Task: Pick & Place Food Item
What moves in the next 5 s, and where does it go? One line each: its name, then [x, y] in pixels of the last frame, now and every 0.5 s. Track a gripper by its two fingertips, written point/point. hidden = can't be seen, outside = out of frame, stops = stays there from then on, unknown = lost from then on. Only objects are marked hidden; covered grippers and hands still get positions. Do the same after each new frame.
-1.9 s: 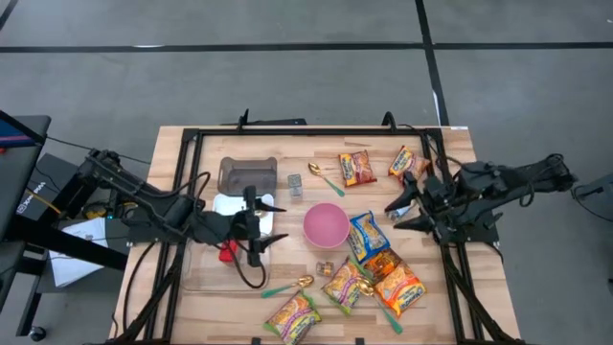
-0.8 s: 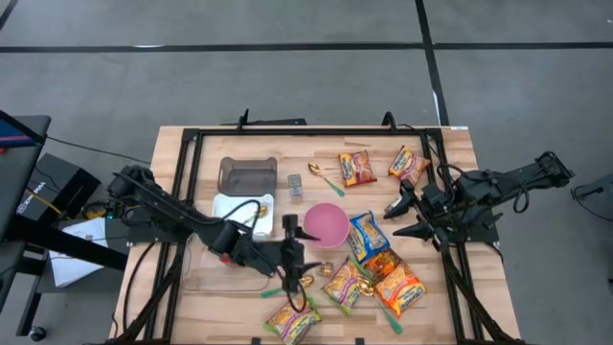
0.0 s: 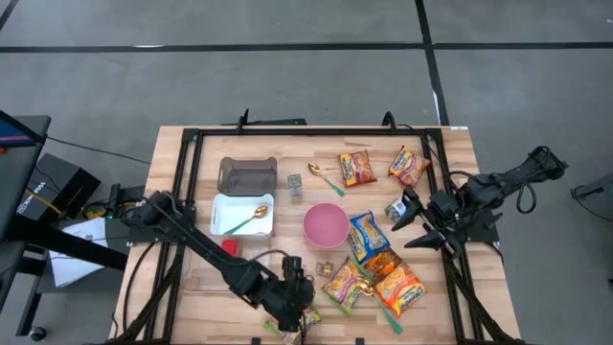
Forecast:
gold spoon with green handle: [289, 287] hidden hidden hidden hidden [289, 287] [289, 287] [289, 286] [298, 284] [296, 272] [284, 239]
robot's left gripper: [310, 284]/[309, 304] [299, 276]/[301, 294] [295, 273]/[297, 286] [293, 279]/[294, 292] [292, 279]/[294, 291] [294, 276]/[296, 287] [293, 282]/[294, 292] [291, 283]/[291, 285] [307, 286]/[307, 286] [310, 270]/[310, 270] [296, 233]/[296, 233]

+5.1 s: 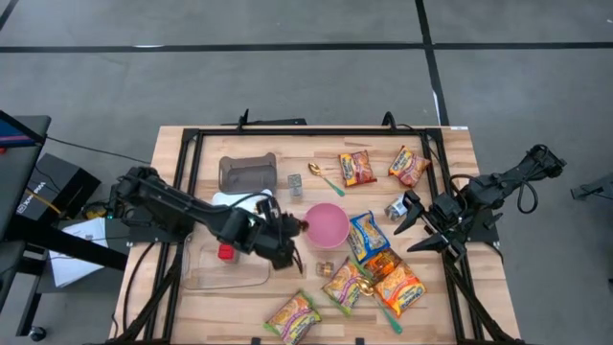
gold spoon with green handle: [281, 231] [261, 214] [253, 215] [245, 217] [242, 218] [242, 218] [243, 219] hidden hidden [244, 222] [244, 222]
robot's left gripper: [291, 226]/[291, 227] [269, 208]/[269, 209] [253, 208]/[253, 208] [251, 207]/[251, 208] [251, 206]/[252, 209] [253, 209]/[254, 213] [256, 216]/[256, 217] [259, 225]/[259, 225] [259, 229]/[259, 229] [261, 215]/[261, 215] [265, 183]/[265, 183]

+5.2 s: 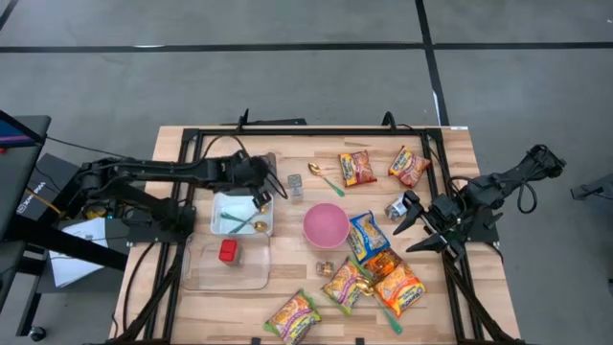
robot's left gripper: [265, 176]/[265, 176] [266, 182]/[266, 182] [266, 189]/[266, 189] [268, 177]/[268, 177] [278, 187]/[279, 191] [284, 208]/[282, 222] [286, 194]/[286, 214] [306, 175]/[311, 195] [303, 164]/[308, 182] [301, 168]/[305, 185] [297, 170]/[303, 190]

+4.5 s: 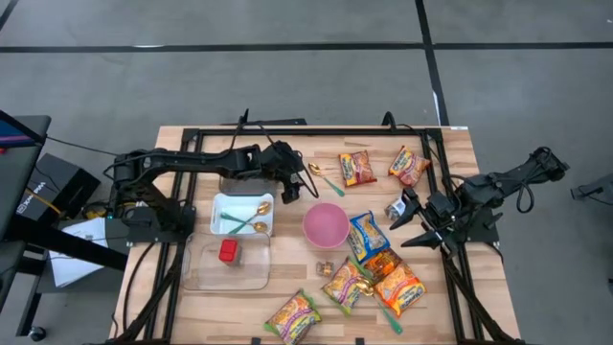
clear bottle with white cap: [295, 188] [295, 188] [295, 188] [294, 187] [294, 185] [307, 164] [306, 158] [311, 169] [330, 180] [340, 184] [341, 186]
robot's left gripper: [301, 168]/[305, 185] [297, 170]/[303, 190] [296, 172]/[301, 192] [295, 178]/[298, 189] [295, 175]/[298, 185] [303, 157]/[308, 165] [289, 150]/[291, 156] [301, 164]/[300, 173] [317, 173]/[316, 187] [327, 174]/[326, 189] [328, 178]/[326, 193]
robot's right gripper: [401, 246]/[390, 230] [401, 246]/[390, 230] [401, 246]/[390, 230] [401, 246]/[390, 230] [401, 246]/[390, 230] [405, 240]/[395, 224] [392, 216]/[391, 197] [374, 204]/[376, 187] [367, 205]/[364, 184] [344, 205]/[343, 181] [345, 199]/[343, 174]

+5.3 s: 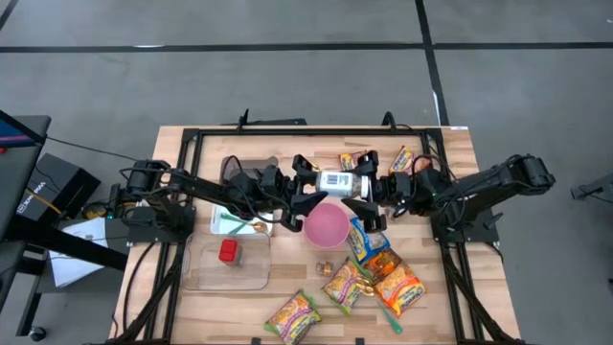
clear bottle with white cap: [342, 184] [343, 182] [345, 182] [349, 183] [349, 178] [351, 180] [354, 184] [357, 187] [356, 196] [350, 210] [337, 228]
robot's left gripper: [329, 176]/[327, 191] [330, 177]/[328, 192] [333, 176]/[331, 191] [337, 178]/[335, 194] [336, 176]/[335, 192] [342, 181]/[340, 207] [347, 187]/[346, 212] [346, 186]/[346, 212] [330, 179]/[330, 206] [333, 200]/[332, 226] [337, 207]/[336, 231]
robot's right gripper: [342, 199]/[340, 174] [338, 193]/[336, 169] [337, 193]/[335, 170] [337, 192]/[335, 168] [337, 182]/[336, 167] [339, 184]/[339, 168] [345, 189]/[344, 173] [348, 194]/[347, 178] [346, 202]/[345, 187] [344, 227]/[341, 213] [332, 239]/[330, 226]

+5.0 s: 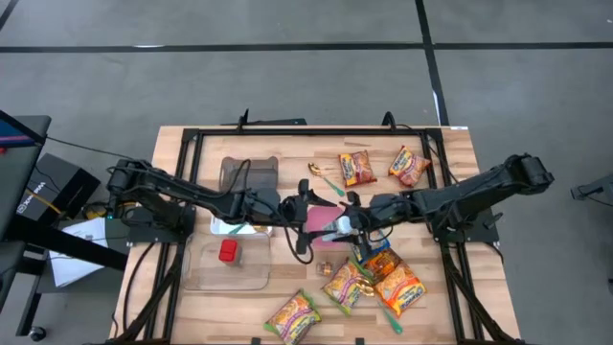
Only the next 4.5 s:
clear bottle with white cap: [336, 229] [334, 231] [335, 230] [336, 230] [336, 231] [336, 233] [335, 242] [332, 246] stops
robot's left gripper: [337, 208]/[336, 232] [340, 214]/[340, 238] [343, 211]/[343, 235] [343, 212]/[343, 236] [338, 214]/[340, 236] [339, 228]/[339, 251] [337, 231]/[337, 255] [333, 230]/[335, 253] stops
robot's right gripper: [332, 240]/[329, 226] [330, 242]/[327, 229] [330, 241]/[327, 227] [328, 237]/[327, 224] [331, 237]/[330, 224] [336, 251]/[334, 238] [335, 253]/[334, 240] [326, 258]/[325, 245] stops

